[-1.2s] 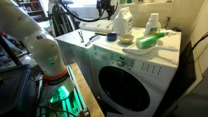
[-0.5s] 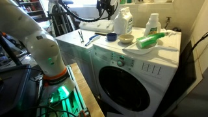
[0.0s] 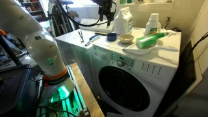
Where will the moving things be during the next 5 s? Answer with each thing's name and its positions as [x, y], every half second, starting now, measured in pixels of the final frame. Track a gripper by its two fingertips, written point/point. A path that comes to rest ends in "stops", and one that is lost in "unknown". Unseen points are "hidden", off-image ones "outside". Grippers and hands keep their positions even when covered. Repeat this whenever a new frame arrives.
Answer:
small blue cup: [111, 37] [111, 37] [111, 37] [112, 36] [112, 36] [110, 35] [109, 35] [109, 30] [111, 26] [117, 24] [123, 21]
gripper: [109, 26]/[102, 22] [112, 35]/[106, 31] [114, 40]/[109, 36] [115, 40]/[110, 36] [114, 39]/[110, 35] [113, 40]/[111, 38] [112, 38]/[112, 37] [111, 32]/[110, 32] [117, 24]/[117, 24] [121, 20]/[121, 21] [128, 17]/[128, 17]

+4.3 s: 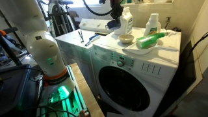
small blue cup: [114, 25] [120, 22] [126, 20] [130, 18] [130, 18] [127, 19] [124, 20] [119, 24] [114, 28] [111, 34] [110, 36]
gripper: [119, 23]/[119, 23] [124, 18]/[124, 19] [131, 13]/[131, 14] [130, 10]/[130, 11] [131, 10]/[131, 11] [130, 12]/[130, 13] [127, 13]/[127, 13] [124, 16]/[124, 17] [118, 25]/[118, 26] [114, 34]/[114, 34] [113, 37]/[112, 37]

